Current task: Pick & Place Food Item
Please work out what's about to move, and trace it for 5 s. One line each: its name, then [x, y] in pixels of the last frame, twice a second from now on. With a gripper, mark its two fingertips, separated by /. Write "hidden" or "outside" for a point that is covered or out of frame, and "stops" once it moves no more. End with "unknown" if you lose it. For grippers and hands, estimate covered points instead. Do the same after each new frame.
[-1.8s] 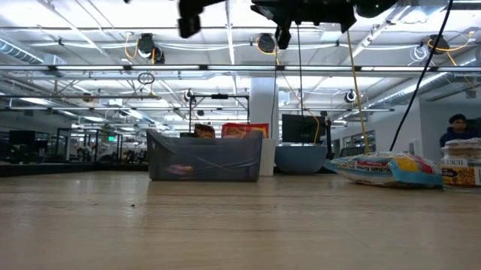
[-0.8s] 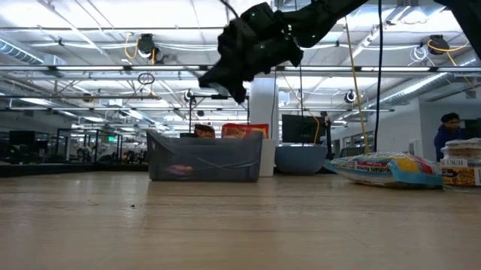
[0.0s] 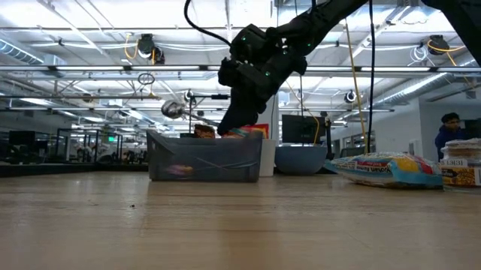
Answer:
metal scoop: [204, 121] [205, 125] [206, 129] [206, 141] [205, 150] [204, 158] [204, 162] stops
robot's right gripper: [221, 131]/[221, 132] [220, 139]/[220, 139] [222, 140]/[222, 141] [219, 150]/[220, 150] [221, 152]/[221, 153] [216, 146]/[218, 150] [209, 116]/[214, 125] [213, 30]/[218, 46] outside outside outside

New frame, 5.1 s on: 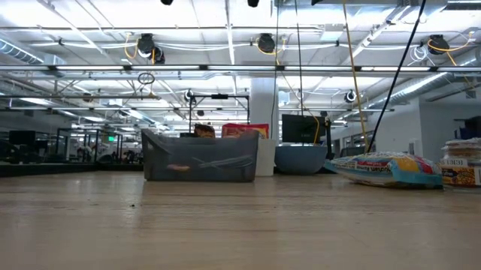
yellow Maruchan ramen packet: [386, 170] [386, 170] [386, 170] [386, 170] [386, 170] [386, 170] [386, 169] [386, 169] [370, 160] [331, 131] [299, 78]
robot's left gripper: outside outside outside outside outside outside outside outside outside outside [229, 16]/outside
robot's right gripper: outside outside outside/[324, 26] [385, 62]/[372, 91] [384, 127]/[380, 147] [385, 148]/[383, 166] [392, 162]/[390, 173] [392, 166]/[391, 169] [380, 157]/[380, 157] [333, 102]/[333, 102] [305, 45]/[305, 45]

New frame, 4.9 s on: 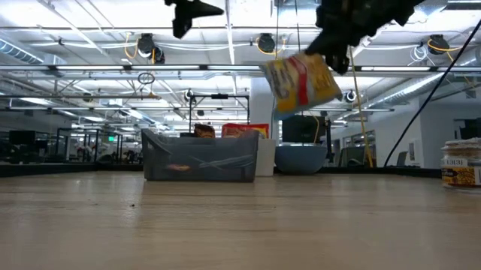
yellow Maruchan ramen packet: [301, 83] [293, 59] [290, 40] [291, 31] [293, 26] [290, 29] [281, 40] [270, 54] [251, 71] [238, 91] [246, 106]
robot's left gripper: [222, 11]/outside [246, 18]/[248, 1] [272, 12]/outside [276, 18]/[277, 1] [273, 14]/[274, 6] [273, 9]/[273, 8] [273, 9]/[273, 8] [260, 28]/[260, 28] [243, 45]/[243, 45] [232, 66]/[232, 65] [238, 87]/[238, 87]
robot's right gripper: [308, 55]/[308, 55] [300, 22]/[300, 22] [295, 6]/[295, 6] outside outside outside outside/[289, 4] [289, 3]/[286, 28] [286, 26]/[290, 46] [279, 40]/[286, 60] [271, 44]/[278, 62]

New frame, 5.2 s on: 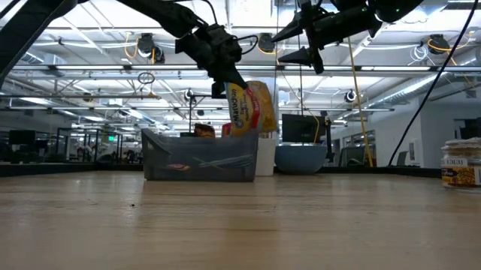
yellow Maruchan ramen packet: [251, 109] [249, 113] [248, 126] [248, 134] stops
robot's left gripper: [245, 87]/[245, 86] [244, 90]/[244, 90] [242, 99]/[243, 99] [244, 118]/[245, 117] [244, 119]/[246, 113] [236, 91]/[241, 79] [227, 27]/[230, 11] outside outside outside outside
robot's right gripper: [271, 42]/[278, 60] [271, 41]/[278, 60] [271, 41]/[278, 60] [272, 43]/[278, 62] [272, 43]/[278, 62] [274, 35]/[277, 56] [315, 21]/[317, 40] [373, 18]/[369, 41] [395, 31]/[380, 64] [474, 89]/[432, 107] [479, 146]/[441, 151]

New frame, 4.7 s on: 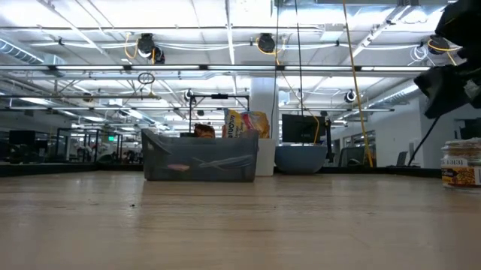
small labeled spice jar: [464, 165] [461, 165] [458, 165] [455, 165] [448, 164] [427, 135] [373, 61] [336, 24] [322, 22] [310, 4] [304, 0]
robot's left gripper: outside outside outside outside outside outside outside [288, 8]/outside [292, 7]/outside outside outside
robot's right gripper: [472, 105]/[431, 116] [476, 161]/[440, 164] [464, 172]/[435, 175] [463, 181]/[434, 180] [454, 185]/[436, 184] [440, 157]/[423, 163] [367, 56]/[356, 71] [338, 27]/[328, 43] [326, 25]/[315, 43] outside/[302, 18] outside/[296, 11]

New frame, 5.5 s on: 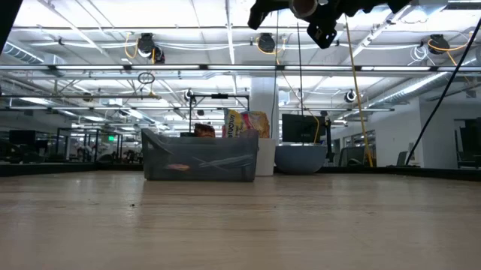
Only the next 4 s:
small labeled spice jar: [304, 2] [303, 2] [303, 2] [298, 2] [279, 1] hidden [180, 26] [182, 52] [183, 95]
robot's left gripper: [312, 3]/outside [312, 3]/outside [312, 4]/outside [311, 1]/outside outside outside [200, 5]/outside [179, 55]/[187, 45] [185, 95]/[195, 90]
robot's right gripper: outside/[297, 14] outside/[296, 12] outside/[296, 13] outside/[294, 16] outside/[294, 22] [301, 8]/[295, 39] [297, 31]/[296, 59] [293, 37]/[294, 66] [295, 49]/[298, 77]

